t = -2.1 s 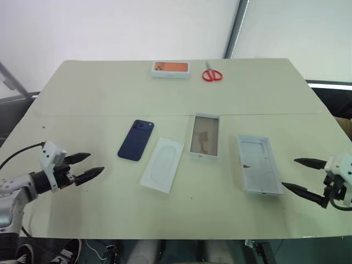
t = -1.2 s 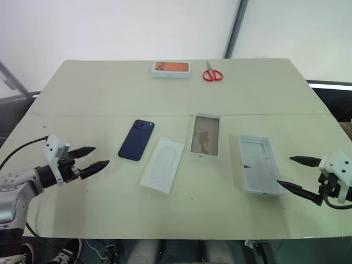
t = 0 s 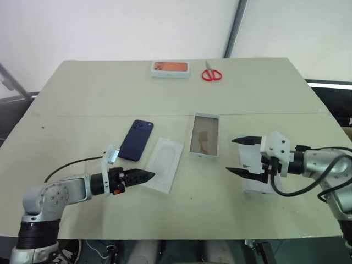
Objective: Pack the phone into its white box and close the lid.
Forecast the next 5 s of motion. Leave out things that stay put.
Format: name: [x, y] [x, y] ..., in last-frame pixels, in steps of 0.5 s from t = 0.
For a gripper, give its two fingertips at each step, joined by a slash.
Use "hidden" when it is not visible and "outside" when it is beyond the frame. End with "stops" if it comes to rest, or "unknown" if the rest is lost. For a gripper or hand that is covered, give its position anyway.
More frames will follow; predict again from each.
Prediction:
white insert tray: [162, 164] [160, 153] [158, 139] [157, 136] [159, 130] [165, 129] [180, 142] [188, 150] [189, 154] [189, 156] [189, 158]
white box base: [205, 136] [205, 136] [205, 136] [206, 137] [200, 148] [190, 159] stops
left gripper: [152, 174]/[156, 174] [149, 166]/[152, 165] [147, 156]/[149, 154] [146, 153]/[148, 152] [147, 148]/[149, 147] [153, 147]/[155, 146] [167, 159]/[169, 158] [175, 166]/[177, 165] [169, 162]/[173, 163] [158, 151]/[164, 155] [146, 141]/[156, 148]
right gripper: [232, 141]/[225, 168] [223, 141]/[217, 167] [213, 141]/[207, 165] [204, 147]/[197, 163] [196, 166]/[194, 171] [198, 168]/[196, 181] [221, 149]/[216, 171] [225, 145]/[218, 167] [217, 144]/[211, 163] [207, 142]/[202, 157] [197, 141]/[193, 151]

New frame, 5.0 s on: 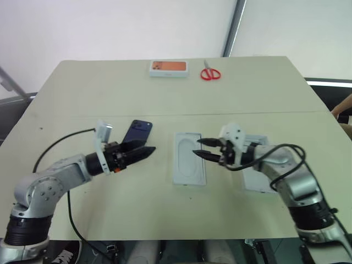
left gripper: [146, 141]/[156, 148] [131, 134]/[140, 145] [134, 135]/[144, 146] [136, 135]/[146, 146] [129, 138]/[137, 143] [116, 134]/[120, 132] [121, 143]/[125, 141] [127, 147]/[131, 145] [130, 146]/[135, 145] [133, 146]/[137, 144] [136, 146]/[140, 144]
right gripper: [197, 141]/[193, 151] [179, 160]/[178, 161] [182, 161]/[181, 162] [184, 155]/[183, 157] [174, 139]/[173, 140] [146, 136]/[146, 138] [143, 143]/[142, 145] [147, 145]/[146, 146] [149, 144]/[149, 146] [151, 143]/[150, 145] [152, 144]/[152, 145]

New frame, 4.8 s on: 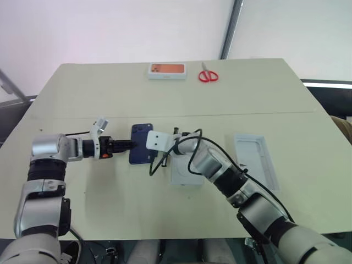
dark blue phone: [141, 144] [141, 143] [139, 143] [139, 142] [138, 139] [138, 131] [141, 130] [143, 129] [144, 130] [145, 130] [150, 133]
white insert tray: [186, 158] [186, 158] [186, 158] [186, 158] [186, 158] [186, 158] [186, 157] [186, 157] [181, 155] [169, 150] [171, 150]
white box base: [186, 159] [186, 159] [186, 159] [186, 159] [186, 159] [186, 159] [186, 159] [186, 158] [181, 156] [169, 151] [171, 151]
left gripper: [134, 146]/[138, 144] [138, 146]/[143, 145] [139, 147]/[144, 146] [139, 149]/[143, 148] [139, 148]/[143, 146] [138, 140]/[141, 138] [142, 139]/[144, 137] [145, 138]/[147, 136] [145, 139]/[148, 137] [146, 139]/[149, 137] [151, 142]/[154, 140]
right gripper: [152, 143]/[152, 145] [152, 145]/[151, 147] [151, 146]/[151, 148] [151, 146]/[150, 148] [156, 146]/[155, 152] [172, 154]/[169, 177] [181, 170]/[181, 184] [183, 174]/[183, 185] [178, 172]/[177, 181] [166, 166]/[164, 175] [173, 149]/[170, 172]

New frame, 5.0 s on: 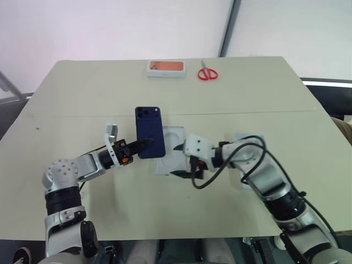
dark blue phone: [150, 133] [160, 139] [169, 146] [171, 148] [171, 148] [170, 149] [170, 150] [183, 151] [200, 155] [206, 156] [206, 156]
white box base: [171, 151] [171, 151] [171, 151] [171, 151] [171, 151] [171, 151] [171, 151] [183, 152] [200, 156] [206, 157] [206, 157]
white box lid with phone picture: [255, 162] [255, 162] [255, 162] [255, 162] [255, 162] [255, 162] [255, 162] [259, 164] [261, 165] [261, 165] [265, 165]
left gripper: [151, 142]/[154, 140] [160, 146]/[163, 144] [169, 151]/[172, 148] [167, 155]/[172, 153] [161, 153]/[166, 151] [153, 148]/[157, 146] [152, 149]/[154, 148] [167, 154]/[168, 153] [183, 159]/[184, 157] [188, 160]/[189, 159] [178, 157]/[179, 156]
right gripper: [173, 149]/[170, 172] [188, 145]/[183, 167] [203, 141]/[196, 163] [199, 142]/[192, 163] [198, 142]/[191, 163] [197, 142]/[191, 160] [193, 146]/[191, 154] [201, 152]/[200, 154] [215, 157]/[215, 159] [224, 162]/[224, 163] [232, 163]/[231, 164]

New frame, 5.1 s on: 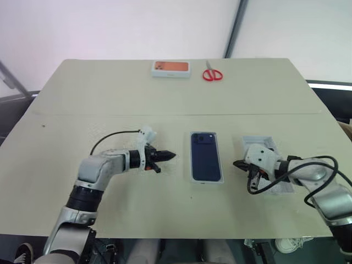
dark blue phone: [206, 156] [206, 156] [206, 156] [205, 156] [202, 156] [201, 156] [200, 156] [198, 156] [199, 156] [202, 156] hidden
white box base: [206, 157] [206, 157] [206, 157] [205, 157] [202, 157] [201, 157] [201, 157] [199, 157] [199, 157] [202, 157] [202, 157]
white box lid with phone picture: [266, 164] [266, 164] [266, 164] [264, 164] [253, 156] [212, 127] [181, 130] [171, 143] [175, 152] [187, 152] [198, 155]
left gripper: [175, 156]/[177, 155] [160, 141]/[166, 155] [154, 137]/[159, 158] [156, 136]/[160, 159] [157, 138]/[161, 160] [152, 130]/[158, 149] [147, 121]/[156, 138] [147, 126]/[155, 138] [161, 146]/[162, 147] [180, 149]/[181, 150] [190, 148]/[191, 149]
right gripper: [233, 162]/[233, 164] [256, 147]/[243, 161] [252, 155]/[236, 171] [248, 158]/[233, 172] [240, 161]/[235, 168] [203, 132]/[201, 134] [176, 130]/[175, 130] [166, 139]/[165, 140] [170, 148]/[168, 149] [185, 144]/[183, 146] [219, 130]/[213, 133]

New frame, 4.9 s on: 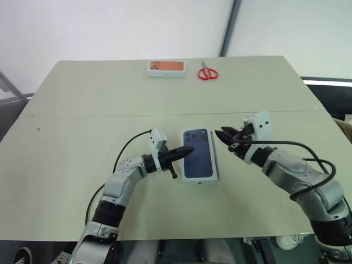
white box lid with phone picture: [198, 155] [198, 155] [198, 155] [199, 155] [200, 154] [202, 153] [205, 152] [205, 152] [205, 152] [206, 151] [208, 151]
left gripper: [193, 148]/[194, 149] [178, 148]/[179, 150] [190, 142]/[191, 143] [194, 147]/[195, 148] [191, 150]/[192, 151] [188, 153]/[189, 154] [186, 155]/[188, 156] [187, 155]/[188, 156] [187, 154]/[188, 156] [188, 153]/[189, 154] [191, 151]/[191, 152]
right gripper: [221, 128]/[215, 131] [210, 138]/[207, 140] [203, 145]/[201, 146] [202, 146]/[200, 147] [208, 147]/[206, 148] [215, 148]/[214, 150] [222, 148]/[221, 150] [222, 150]/[221, 152] [222, 151]/[221, 153] [223, 150]/[222, 152] [225, 151]/[224, 152]

